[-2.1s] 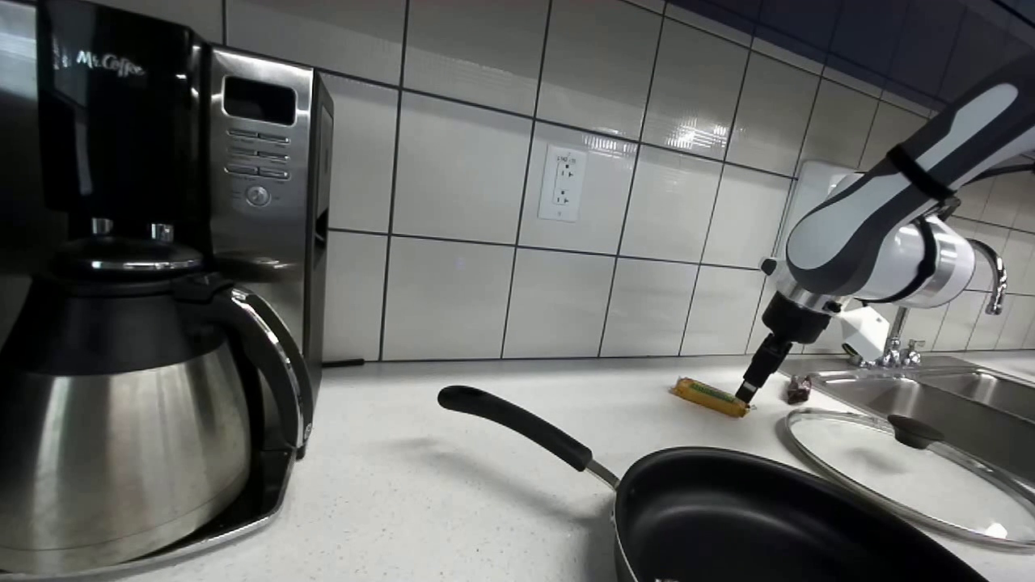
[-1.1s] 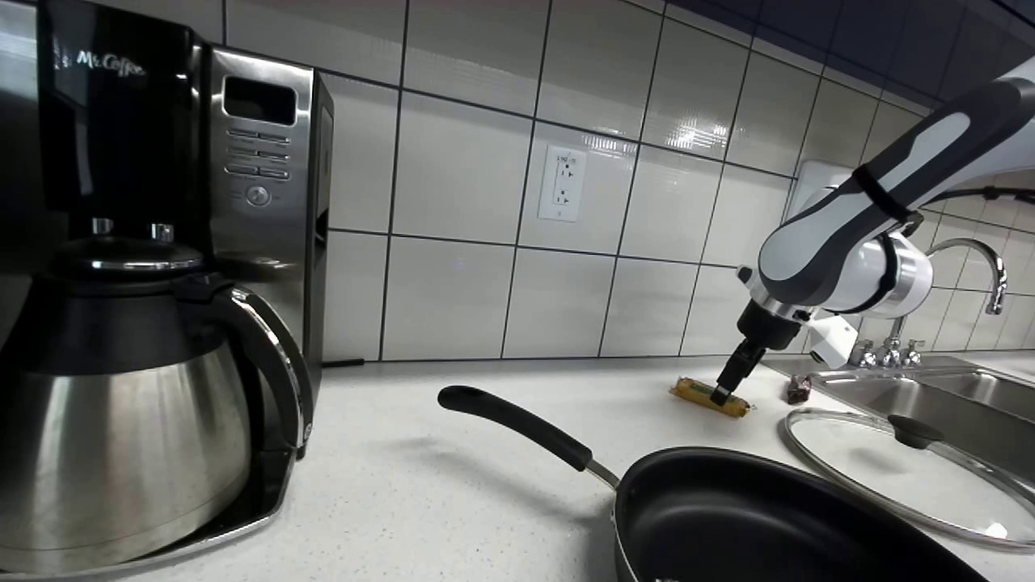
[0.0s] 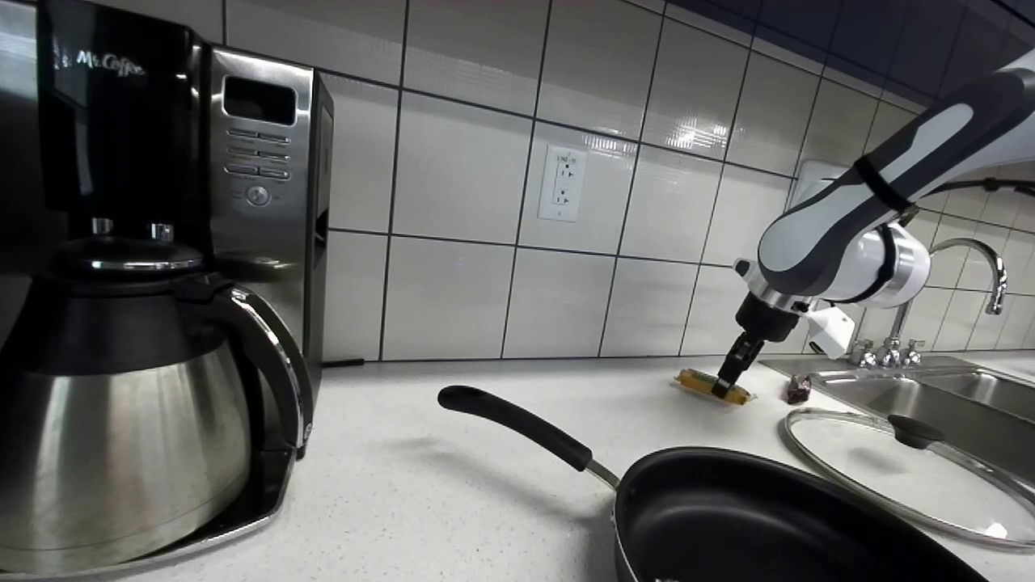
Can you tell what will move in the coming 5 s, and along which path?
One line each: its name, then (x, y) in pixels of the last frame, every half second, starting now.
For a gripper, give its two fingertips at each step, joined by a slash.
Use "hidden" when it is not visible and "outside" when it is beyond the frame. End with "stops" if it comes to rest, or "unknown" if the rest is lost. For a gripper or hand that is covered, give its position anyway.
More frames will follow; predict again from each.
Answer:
yellow granola bar: (713, 386) (720, 365) (723, 365) (744, 376) (736, 389) (719, 403) (726, 435) (758, 486) (777, 525) (785, 553) (788, 555)
gripper: (724, 386)/(719, 396) (729, 363)/(723, 372) (734, 363)/(728, 374) (755, 374)/(749, 386) (750, 369)/(738, 382) (730, 398)/(714, 411) (740, 428)/(723, 443) (766, 481)/(753, 502) (800, 511)/(791, 535) (805, 526)/(795, 559) (798, 472)/(772, 517)

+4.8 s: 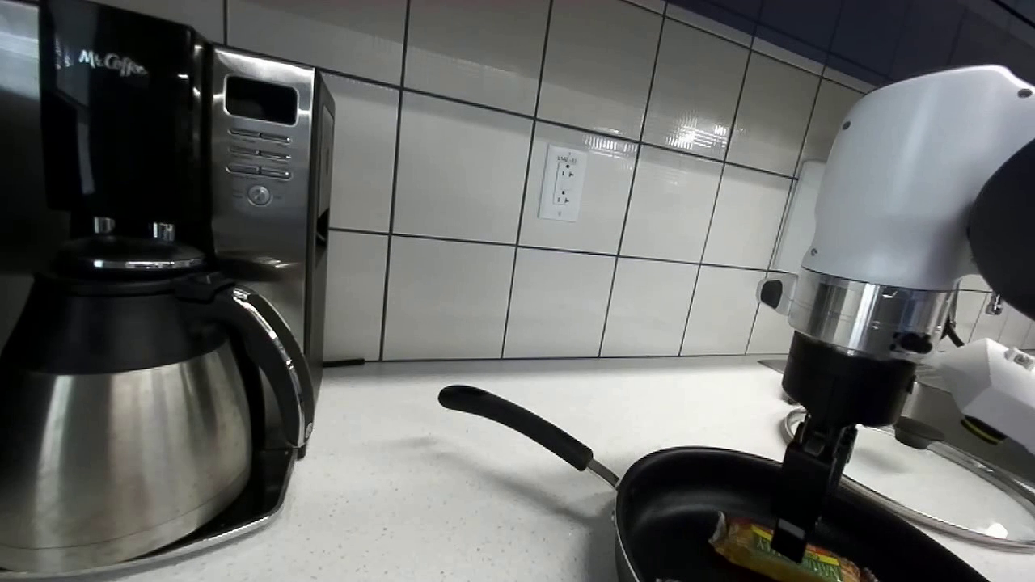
gripper: (803, 503)/(786, 549) (787, 441)/(755, 473) (813, 400)/(770, 416) (856, 387)/(809, 396) (852, 388)/(805, 398) (852, 390)/(805, 399) (861, 385)/(804, 387) (862, 372)/(806, 372) (862, 373)/(805, 369) (873, 378)/(814, 368) (860, 379)/(804, 368)

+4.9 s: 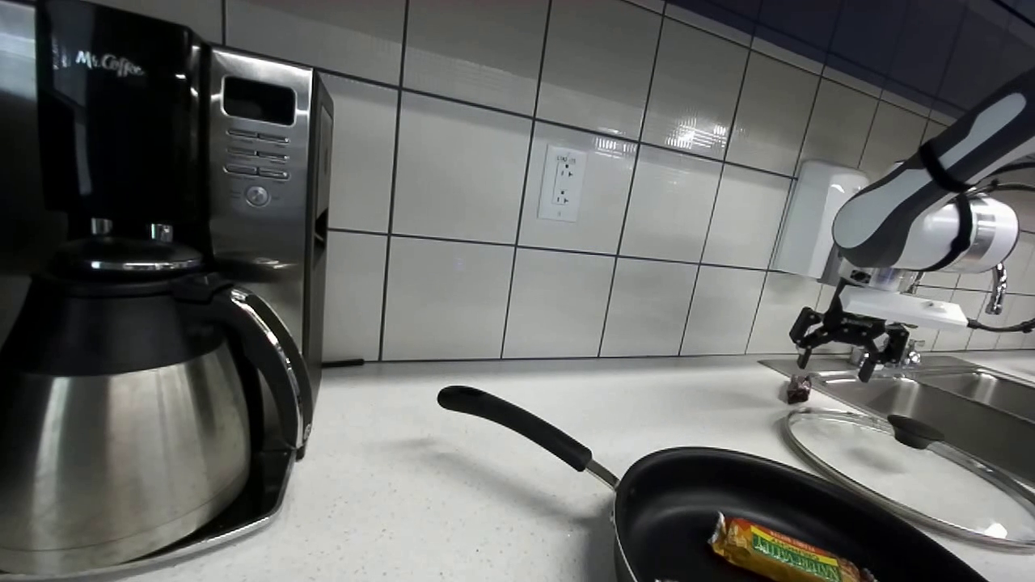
gripper: (861, 379)/(805, 369) (858, 377)/(803, 367) (858, 377)/(803, 367) (858, 377)/(803, 367) (858, 382)/(802, 372) (856, 390)/(801, 380) (850, 394)/(797, 382) (839, 397)/(787, 384) (835, 400)/(784, 388) (822, 401)/(800, 396) (816, 399)/(809, 398)

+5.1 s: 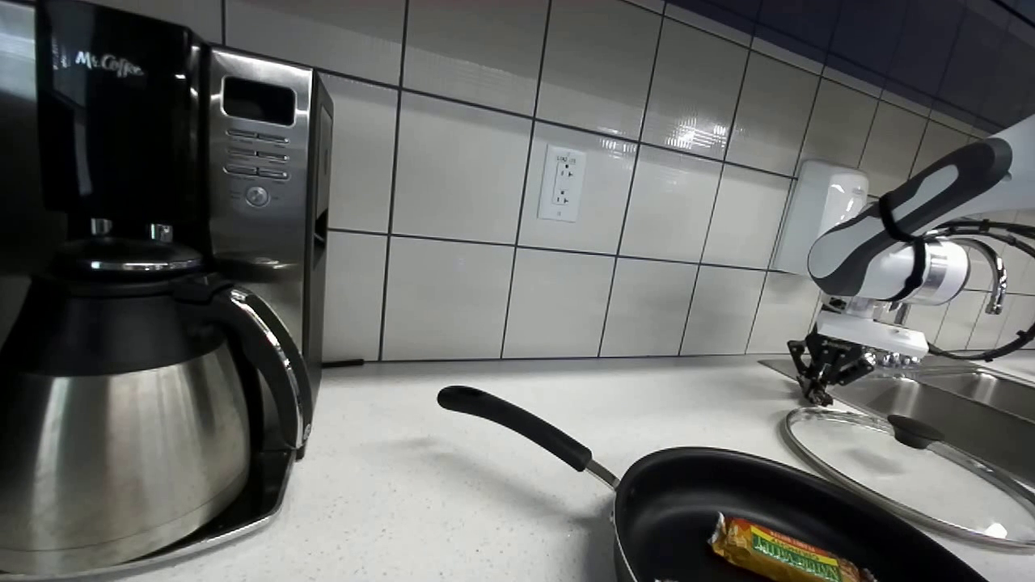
brown Snickers bar: (813, 393) (817, 367) (808, 351) (812, 351) (813, 361) (807, 368) (807, 378) (807, 384) (835, 422) (879, 478) (894, 534)
gripper: (817, 399)/(810, 397) (817, 374)/(810, 372) (806, 356)/(799, 354) (812, 362)/(805, 361) (821, 371)/(815, 370) (794, 381)/(788, 381) (801, 388)/(796, 390) (799, 394)/(797, 397) (825, 436)/(825, 439) (867, 492)/(872, 497) (887, 555)/(893, 562)

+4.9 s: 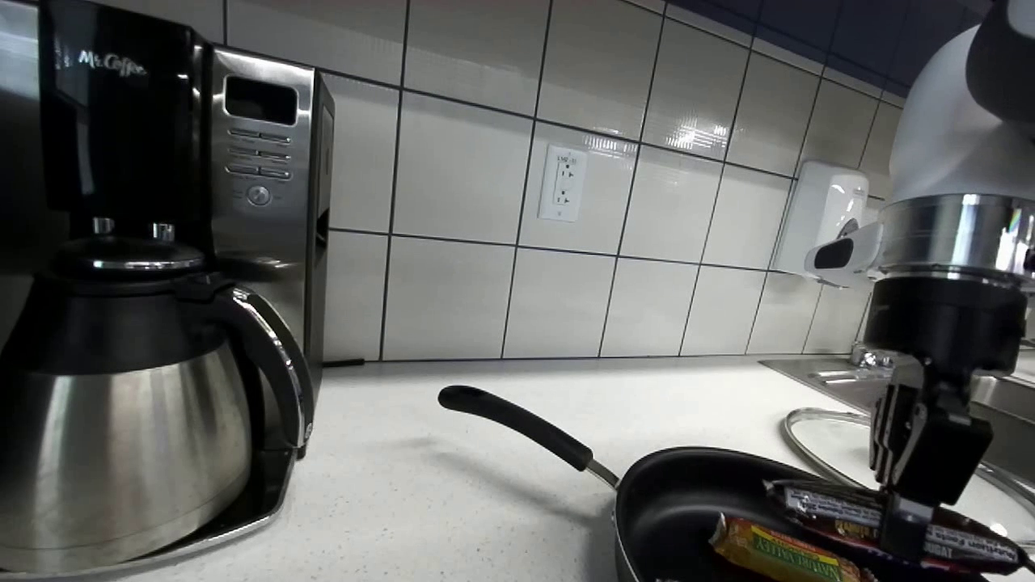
brown Snickers bar: (898, 529) (872, 571) (839, 566) (806, 557) (741, 551) (729, 560) (721, 566) stops
gripper: (886, 546)/(892, 552) outside (804, 576)/outside (777, 531)/(781, 558) (771, 493)/(770, 528) (777, 464)/(765, 487) (816, 427)/(779, 439) (879, 430)/(812, 427) (944, 431)/(855, 418) (1030, 448)/(920, 427) outside/(963, 434)

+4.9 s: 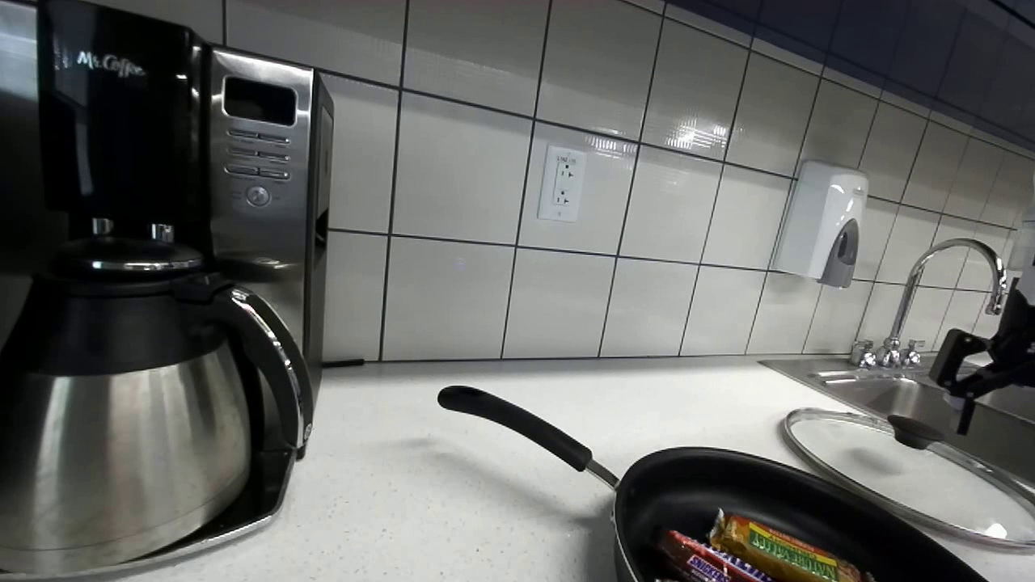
gripper: outside/(963, 434) outside/(964, 435) outside/(992, 436) outside outside outside outside outside outside outside outside

